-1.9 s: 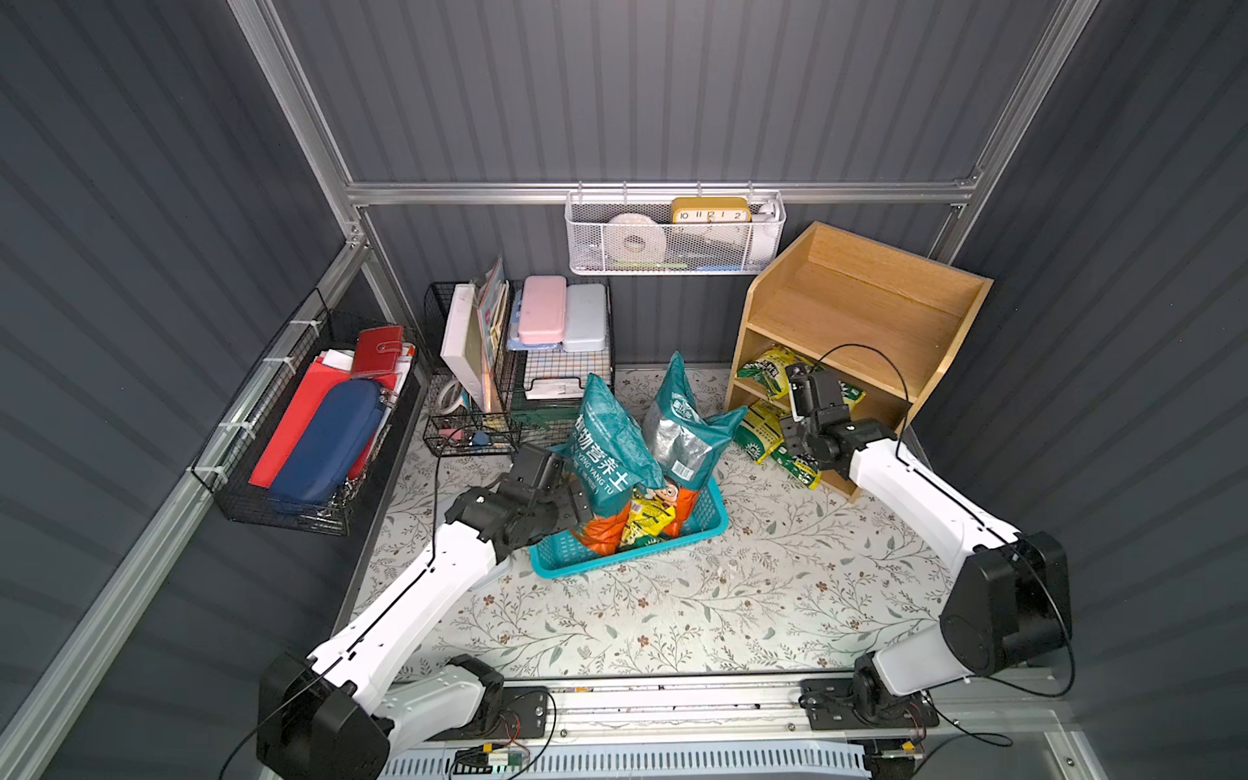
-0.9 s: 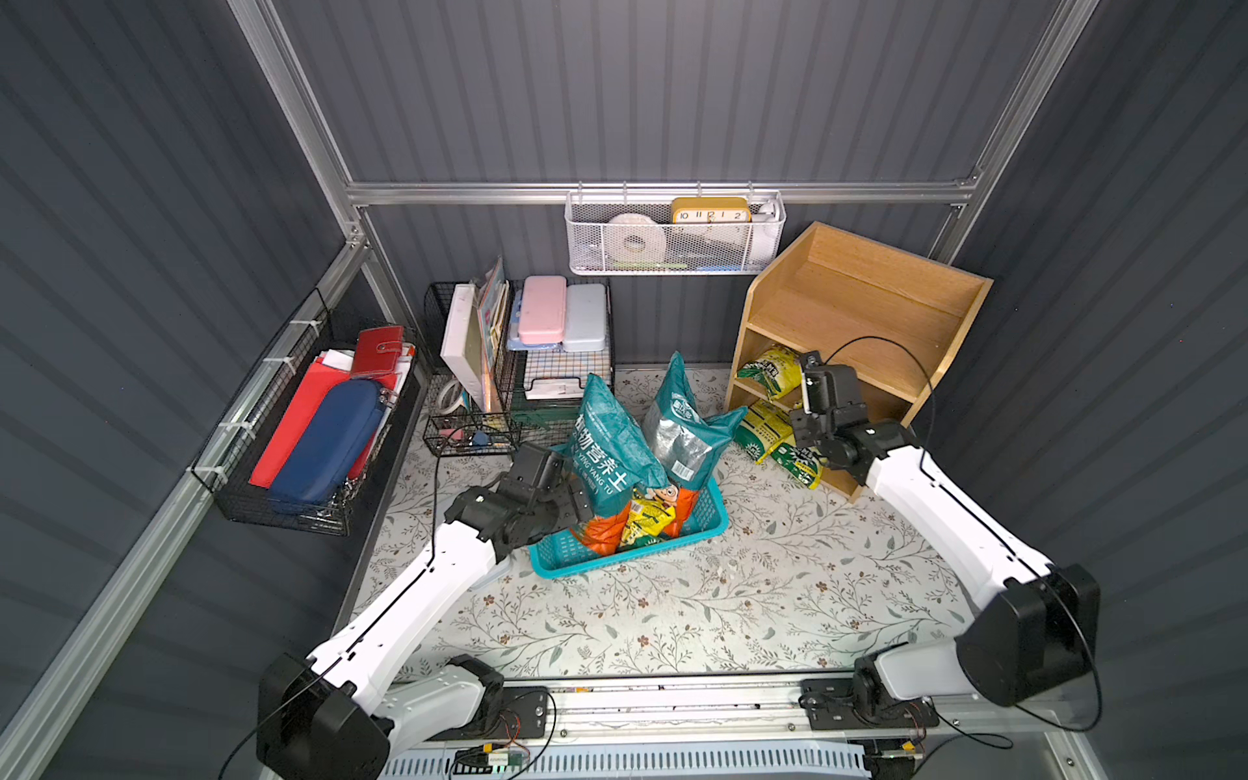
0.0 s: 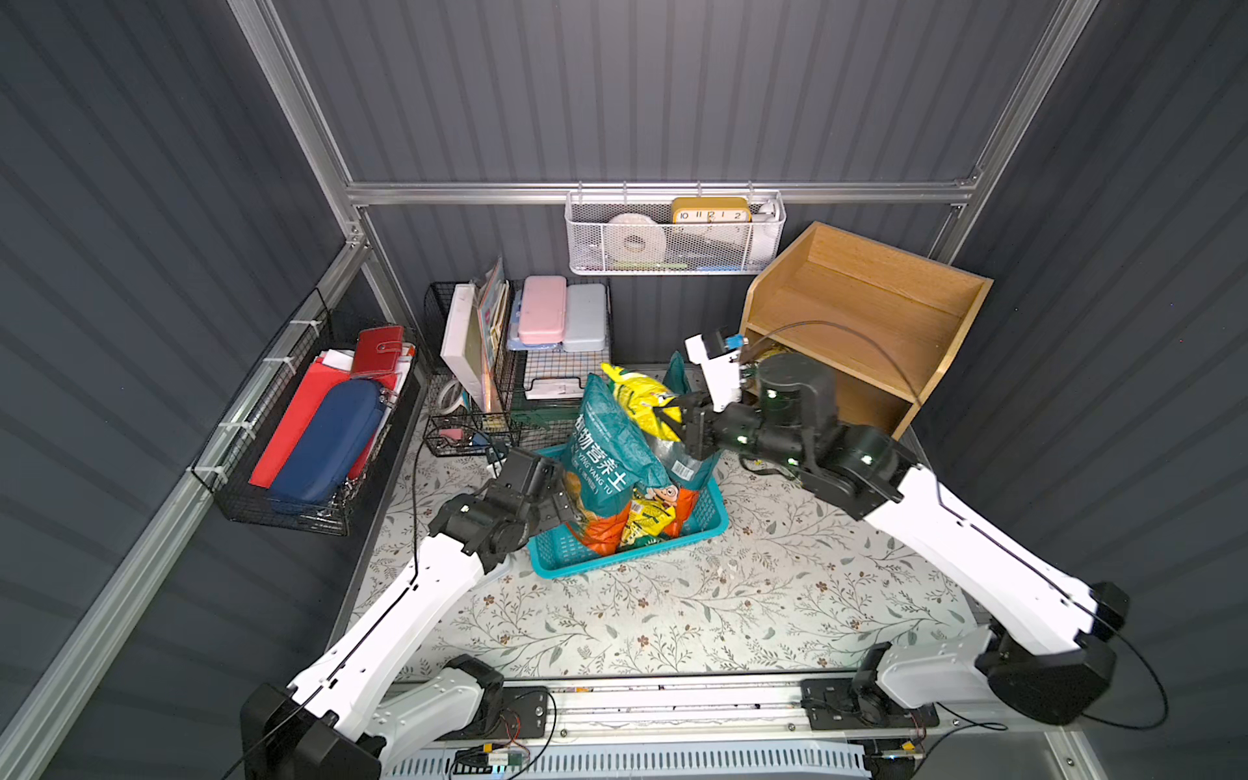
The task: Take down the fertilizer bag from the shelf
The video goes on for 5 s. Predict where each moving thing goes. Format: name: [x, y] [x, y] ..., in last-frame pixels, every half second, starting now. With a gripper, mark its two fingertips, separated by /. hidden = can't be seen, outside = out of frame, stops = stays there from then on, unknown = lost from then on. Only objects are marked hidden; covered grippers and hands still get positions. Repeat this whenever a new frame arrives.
yellow-green fertilizer bag: [642, 400] [572, 452] [548, 488] [547, 505] stops
yellow-green fertilizer bag: hidden [776, 370] [776, 370] [776, 370] [776, 370] [776, 370] [776, 370] [776, 370] [778, 376] [798, 407] [744, 442]
robot's left gripper: [507, 521]/[557, 499] [459, 550]/[505, 515] [456, 537]/[501, 501] [466, 535]/[510, 500] [482, 533]/[524, 499] [502, 523]/[544, 493] stops
robot's right gripper: [654, 408]/[657, 407] [570, 471]/[573, 470] [545, 474]/[548, 473] [536, 505]/[553, 501] [545, 443]/[593, 424] [722, 411]/[767, 397] [770, 420]/[799, 412] [763, 393]/[789, 386] [775, 391]/[775, 391] [801, 388]/[801, 388] [776, 394]/[776, 394]

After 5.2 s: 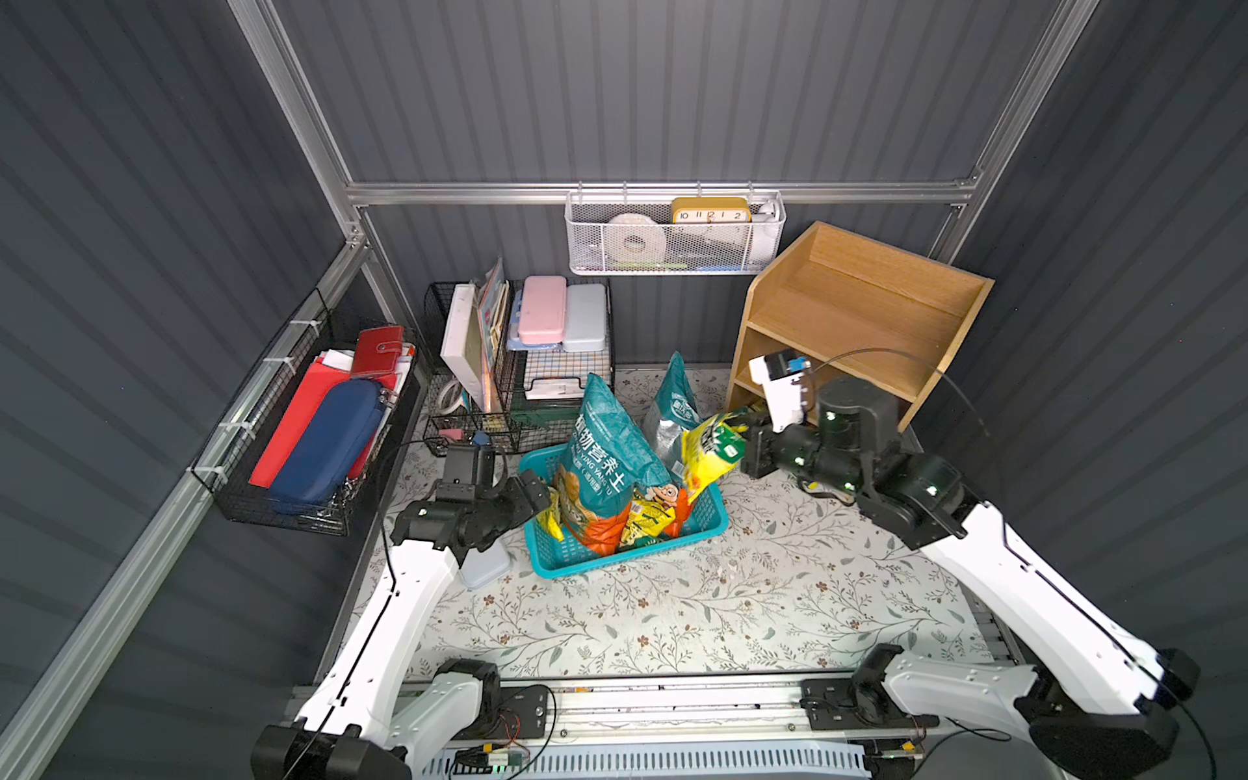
yellow-green fertilizer bag: [712, 452] [614, 526] [586, 531] [565, 536] stops
robot's right gripper: [719, 423]/[719, 423] [616, 494]/[616, 494] [572, 491]/[572, 491] [565, 529]/[565, 529] [567, 533]/[586, 509] [697, 452]/[723, 438] [771, 492]/[793, 481] [787, 487]/[808, 472] [793, 472]/[808, 460] stops

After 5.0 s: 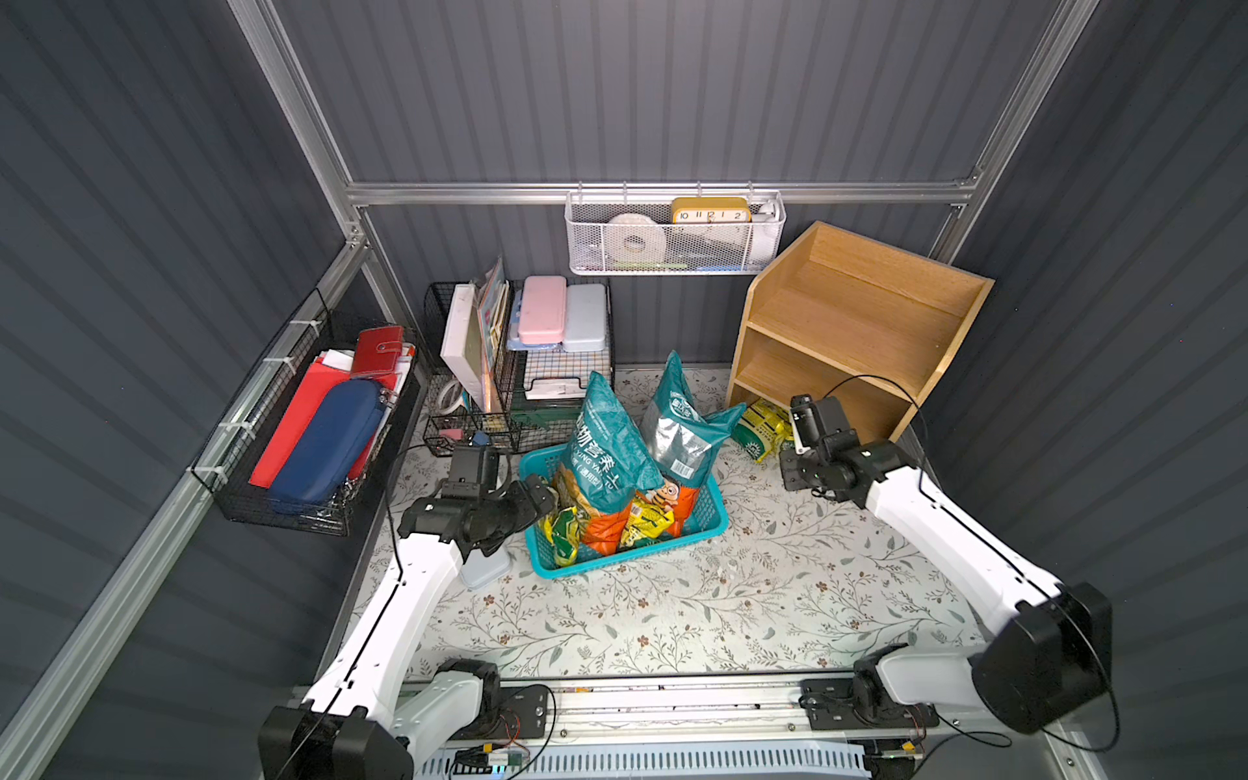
yellow-green fertilizer bag: hidden [762, 418] [634, 466] [622, 519] [604, 531] stops
robot's right gripper: [797, 464]/[801, 464] [774, 421]/[777, 421] [640, 478]/[641, 476] [628, 537]/[630, 535] [618, 532]/[620, 529] [605, 550]/[611, 540] [676, 467]/[694, 453] [747, 473]/[768, 463] [747, 463]/[765, 447] [748, 456]/[763, 441] [759, 448]/[761, 446]

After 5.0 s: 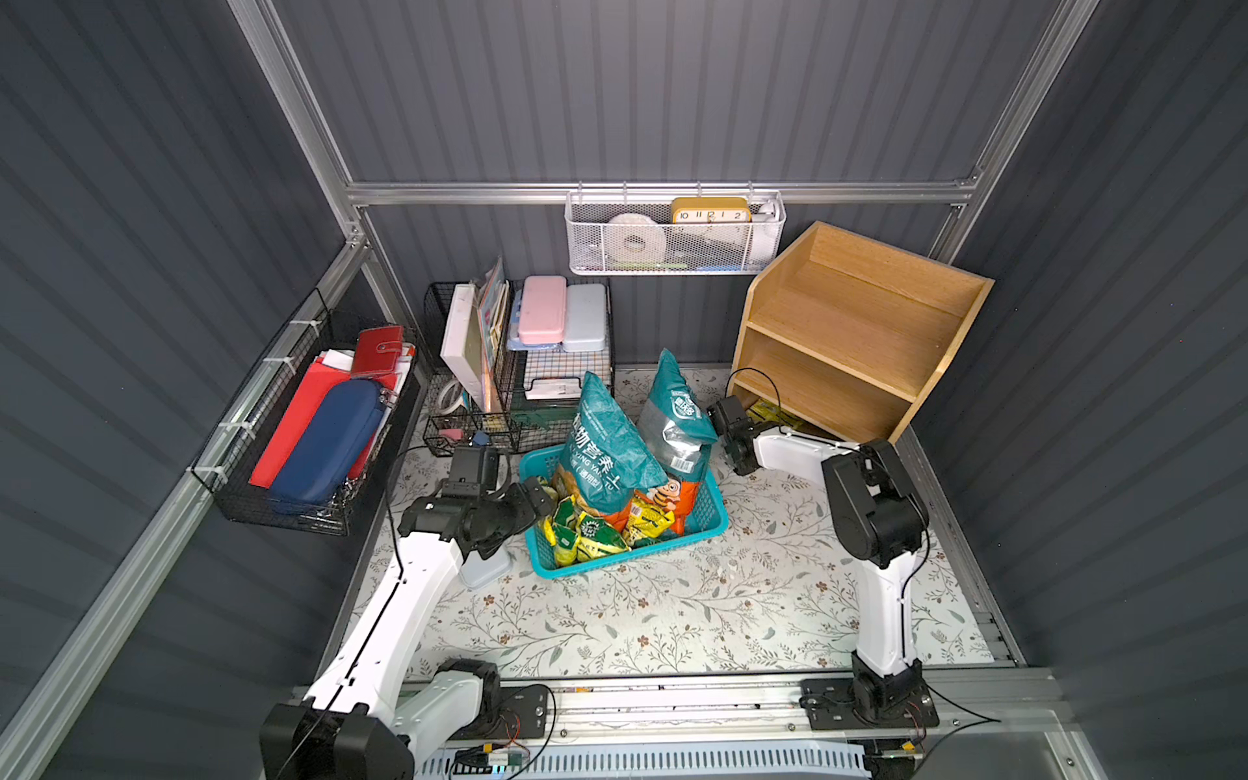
yellow-green fertilizer bag: [764, 429] [773, 436] [753, 419] [647, 462] [656, 490] [692, 493] [690, 500] [677, 509] stops
robot's left gripper: [509, 533]/[549, 502] [512, 530]/[552, 499] [516, 526]/[554, 495] [516, 526]/[554, 495] [514, 530]/[553, 499] [514, 531]/[553, 499] [512, 531]/[552, 500] [512, 532]/[552, 500] [511, 532]/[551, 501] [492, 500]/[541, 493] [493, 483]/[542, 485]
robot's right gripper: [759, 448]/[761, 446] [777, 468]/[781, 466] [759, 447]/[763, 446] [654, 473]/[656, 471] [685, 511]/[688, 509] [730, 511]/[733, 510] [703, 510]/[705, 509] [686, 523]/[689, 522] [696, 516]/[716, 503] [798, 482]/[834, 482] [844, 477]/[879, 485]

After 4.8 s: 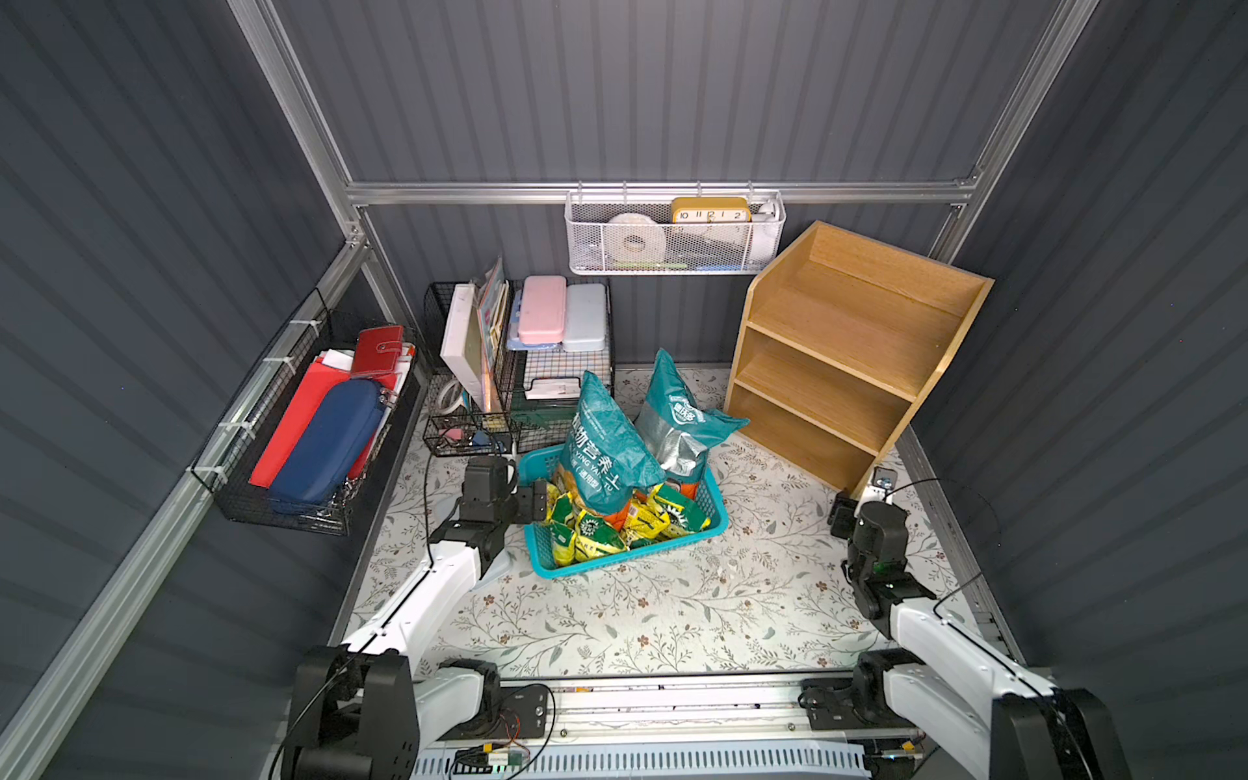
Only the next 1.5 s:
robot's left gripper: [492, 488]/[540, 489] [471, 466]/[523, 469] [465, 509]/[511, 501] [477, 485]/[521, 479]
robot's right gripper: [845, 490]/[882, 499] [839, 459]/[873, 466] [822, 461]/[870, 470] [822, 461]/[869, 469]

